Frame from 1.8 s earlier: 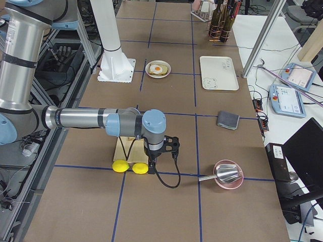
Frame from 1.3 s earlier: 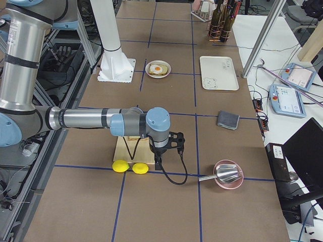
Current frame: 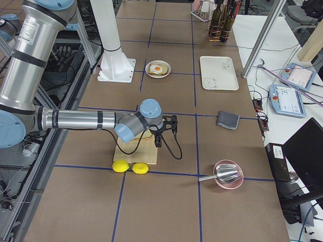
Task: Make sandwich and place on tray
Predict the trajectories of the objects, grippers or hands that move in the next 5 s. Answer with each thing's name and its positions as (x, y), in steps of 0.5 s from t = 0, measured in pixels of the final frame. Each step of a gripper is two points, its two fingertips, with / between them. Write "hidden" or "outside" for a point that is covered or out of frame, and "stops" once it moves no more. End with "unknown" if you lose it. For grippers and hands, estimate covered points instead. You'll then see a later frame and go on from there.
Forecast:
robot's right gripper: (160, 130)/(160, 144) (150, 131)/(149, 142) (143, 132)/(143, 142) (145, 133)/(145, 142) (144, 132)/(145, 141) (142, 133)/(142, 141) (141, 135)/(141, 142) (141, 135)/(141, 141) (141, 135)/(141, 140) (140, 136)/(140, 137) (139, 127)/(139, 128)

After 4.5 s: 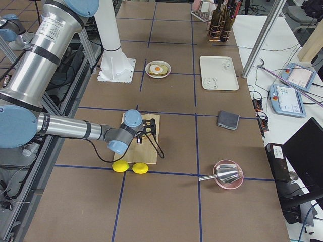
top bread slice: (140, 133) hidden hidden hidden (158, 68) (157, 67) (157, 67) (158, 66) hidden hidden (158, 66)
robot's left gripper: outside/(178, 2) outside/(178, 2) outside/(178, 2) outside/(178, 2) outside/(178, 2) outside/(178, 2) outside/(178, 2) outside/(178, 2) outside/(179, 2) outside/(184, 3) (195, 0)/(190, 3)
robot's right gripper: (140, 137)/(140, 137) (139, 129)/(139, 130) (149, 106)/(149, 107) (163, 83)/(163, 83) (161, 65)/(161, 65) (157, 63)/(157, 63) (157, 66)/(157, 67) (161, 68)/(160, 75) (170, 74)/(169, 85) (175, 96)/(177, 108) (167, 129)/(170, 144)

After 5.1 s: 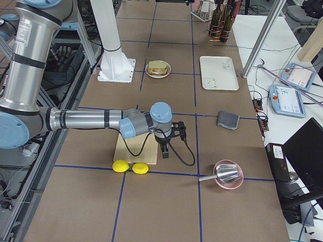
top bread slice: (158, 66) (158, 66) (158, 66) (158, 66) (158, 66) (157, 66) (157, 65) (160, 63) (173, 60) (188, 62) (203, 63)
white round plate: (158, 70) (158, 70) (158, 70) (158, 70) (158, 70) (158, 70) (157, 70) (161, 68) (173, 64) (189, 66) (205, 67)
bread slice with fried egg: (158, 70) (158, 70) (158, 70) (158, 70) (158, 70) (158, 71) (157, 70) (161, 68) (173, 64) (189, 66) (204, 68)
robot's left gripper: (193, 4)/(188, 7) (182, 24)/(177, 26) (169, 43)/(167, 44) (163, 57)/(163, 59) (160, 62)/(160, 63) (158, 63)/(158, 64) (157, 64)/(157, 64) (159, 61)/(159, 61) (175, 57)/(175, 57) (197, 59)/(197, 59) (212, 60)/(212, 60)
robot's right gripper: (163, 139)/(166, 155) (155, 159)/(157, 176) (157, 160)/(158, 177) (157, 160)/(159, 177) (157, 160)/(158, 177) (157, 160)/(158, 177) (157, 161)/(158, 178) (156, 162)/(157, 179) (155, 163)/(156, 180) stops

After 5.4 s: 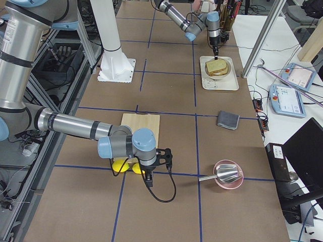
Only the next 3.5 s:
robot's left gripper: (216, 60)/(216, 61) (215, 60)/(216, 62) (208, 50)/(208, 54) (192, 31)/(190, 35) (191, 10)/(188, 15) outside/(184, 3) outside outside
robot's right gripper: (150, 166)/(150, 183) (147, 167)/(147, 184) (147, 167)/(147, 184) (147, 167)/(147, 184) (149, 166)/(149, 184) (153, 158)/(153, 175) (150, 152)/(150, 169) (151, 151)/(150, 168)

